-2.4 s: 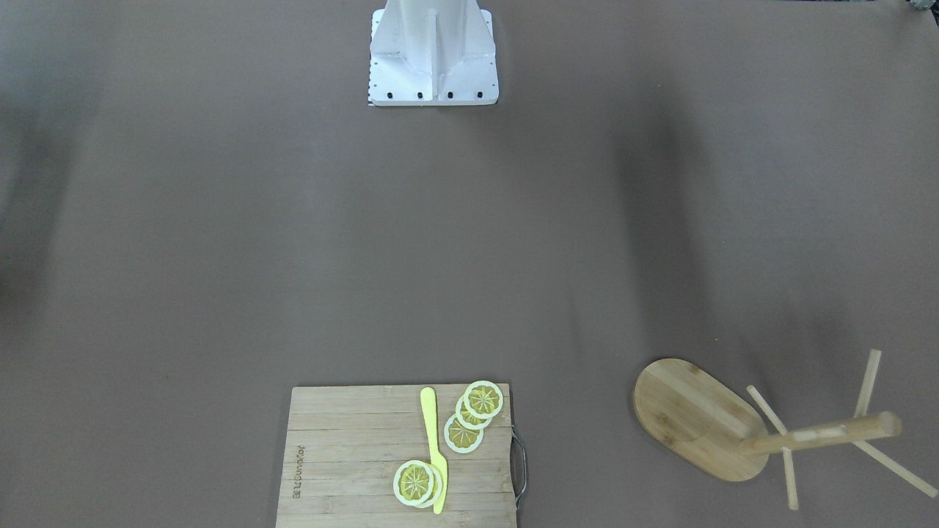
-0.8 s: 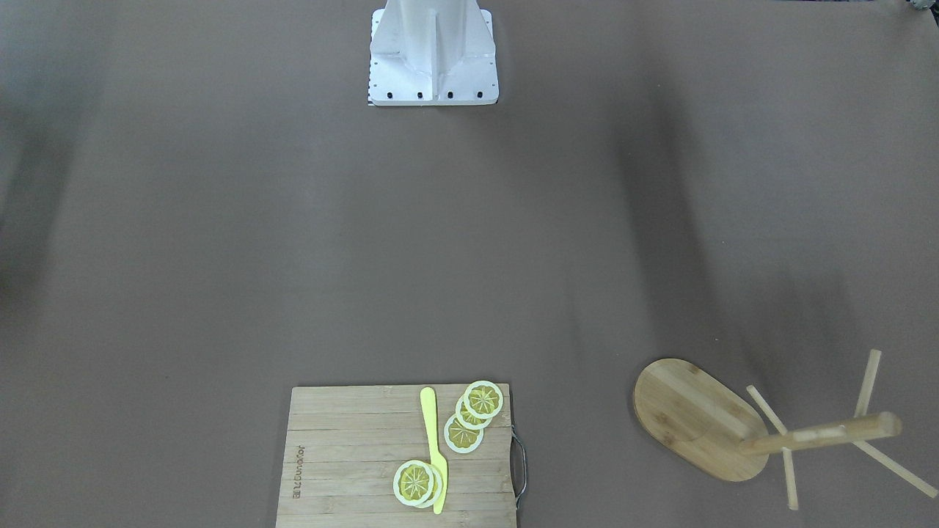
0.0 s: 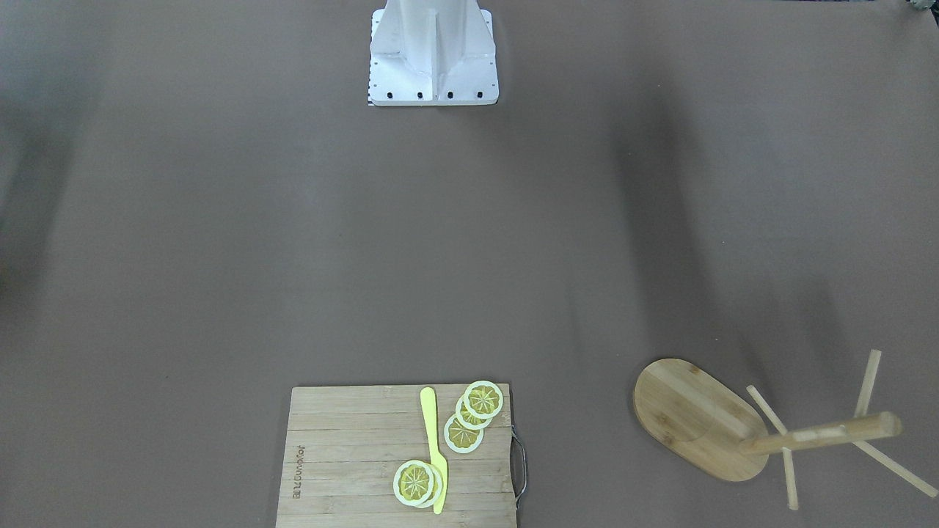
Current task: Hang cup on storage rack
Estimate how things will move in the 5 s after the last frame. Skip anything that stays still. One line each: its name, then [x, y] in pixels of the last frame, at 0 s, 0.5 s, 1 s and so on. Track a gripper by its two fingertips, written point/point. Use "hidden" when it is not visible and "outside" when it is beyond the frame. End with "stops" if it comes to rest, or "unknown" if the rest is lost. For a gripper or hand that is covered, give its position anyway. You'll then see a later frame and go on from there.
blue mug: hidden hidden hidden hidden hidden hidden hidden [142, 241] [327, 201] [417, 188] [426, 196]
robot's left gripper: outside/[938, 145] outside outside outside outside outside outside/[938, 157] outside/[938, 162] outside/[931, 179] outside/[918, 191] outside/[916, 189]
robot's right gripper: outside outside outside outside outside outside outside [158, 236]/[156, 236] [353, 190]/[350, 190] [400, 192]/[398, 192] [409, 198]/[404, 198]

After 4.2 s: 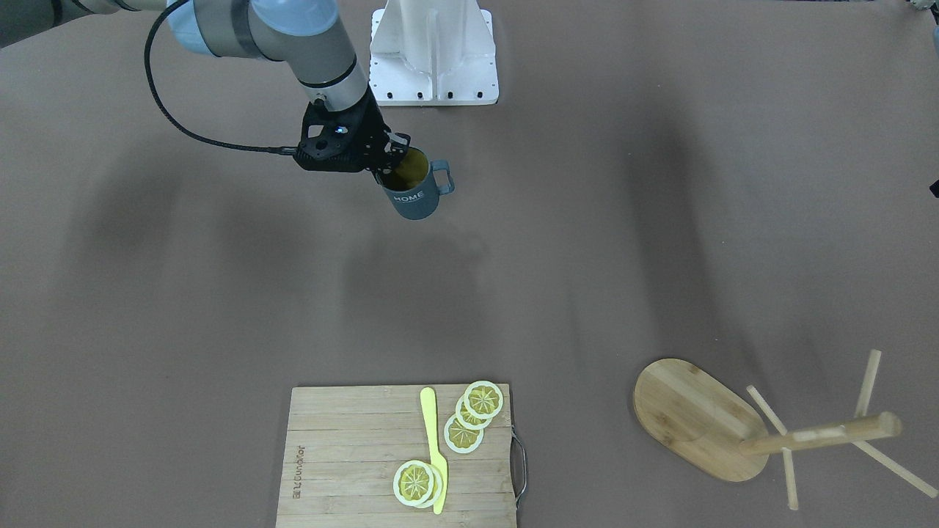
blue mug: [412, 183] [421, 191] [430, 199] [437, 205] stops
robot's left gripper: outside/[922, 189] outside/[917, 190] outside/[916, 189] outside/[902, 176] [833, 198]/[784, 173] [671, 219]/[635, 194] [587, 212]/[556, 186] [538, 206]/[510, 178] [522, 214]/[502, 183] [492, 195]/[478, 163] [470, 200]/[458, 169]
robot's right gripper: [382, 184]/[380, 184] [407, 197]/[404, 197] [411, 198]/[403, 197] [410, 180]/[367, 177] [336, 186]/[281, 182] [267, 212]/[208, 209] [202, 238]/[139, 236] [103, 257]/[36, 254] [35, 254]/outside [2, 243]/outside outside

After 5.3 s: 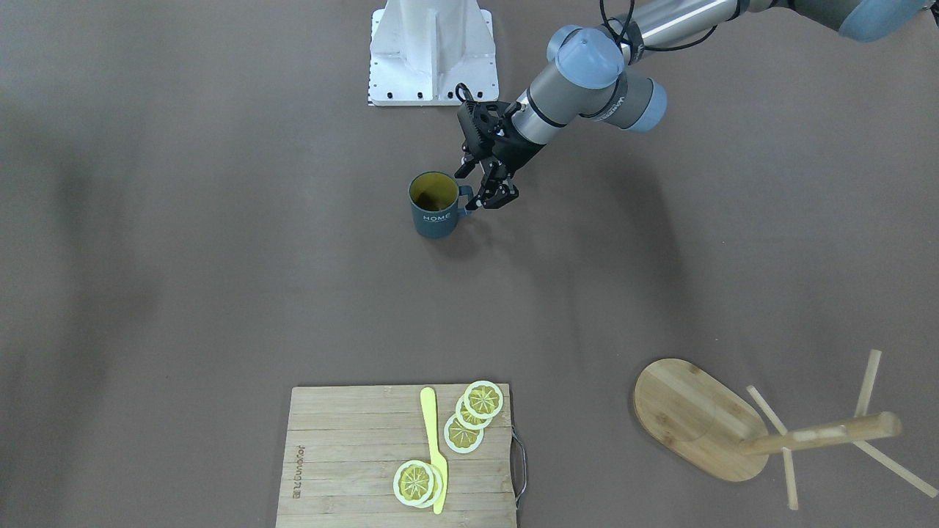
blue mug: [437, 205] [465, 217] [494, 228] [534, 244] [624, 275] [653, 293] [682, 310] [697, 327] [700, 343] [707, 362] [722, 388]
robot's left gripper: [468, 206]/[457, 175] [467, 199]/[463, 188] [481, 197]/[477, 187] [563, 223]/[555, 213] [661, 240]/[652, 234] [685, 249]/[677, 248] [696, 264]/[690, 264] [704, 282]/[701, 285] [703, 295]/[703, 294] [689, 304]/[692, 304] [680, 329]/[686, 330]
robot's right gripper: outside outside outside outside [1, 241]/outside [18, 245]/outside [29, 245]/outside [41, 247]/outside [42, 248]/outside stops

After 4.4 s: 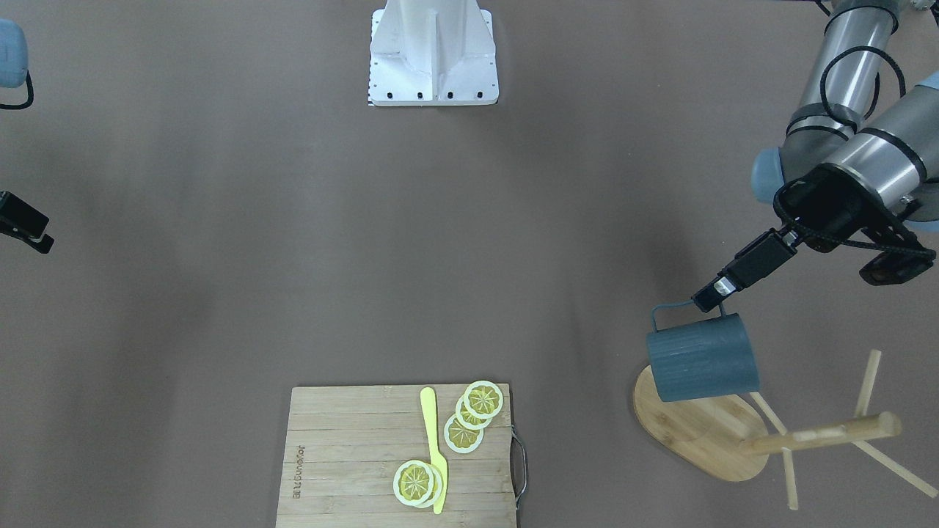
blue mug: [703, 355] [718, 381] [733, 406] [748, 432] [760, 434] [772, 434] [784, 434] [792, 429] [791, 419] [792, 414] [797, 414]
robot's left gripper: [692, 301]/[693, 302] [680, 321]/[685, 322] [698, 352]/[708, 354] [728, 369]/[741, 372] [737, 375]/[752, 378] [748, 381]/[762, 385] [760, 374]/[775, 378] [770, 367]/[784, 371] [770, 360]/[784, 364] [766, 351]/[780, 355] [777, 353]/[791, 356]
robot's right gripper: [45, 248]/outside [47, 249]/outside [55, 251]/outside [64, 255]/outside stops

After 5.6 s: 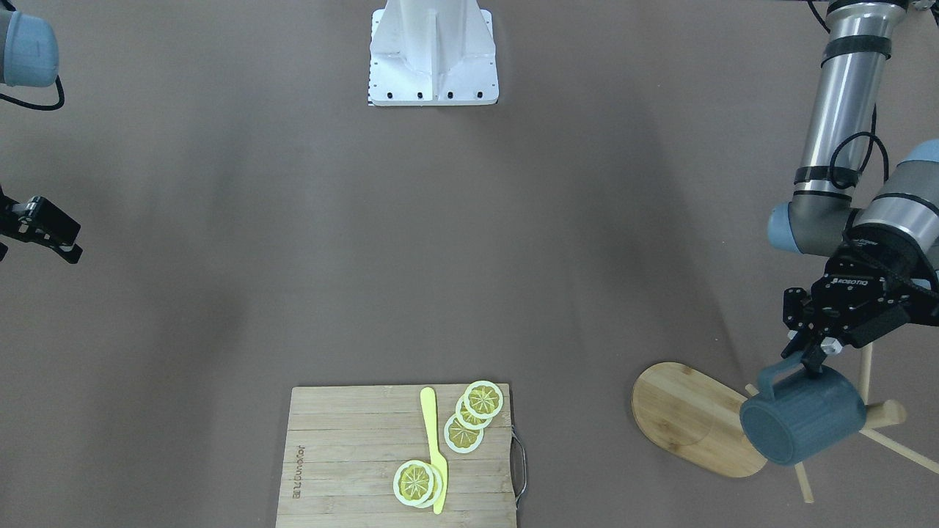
blue mug: [803, 414] [804, 445] stops
robot's left gripper: [781, 355]/[796, 359] [773, 352]/[809, 360] [783, 339]/[832, 349] [862, 295]/[934, 291] outside outside outside outside outside outside outside
robot's right gripper: [74, 258]/[3, 257] [76, 258]/[5, 257] [76, 258]/[5, 256] [50, 261]/outside outside outside outside outside outside outside outside

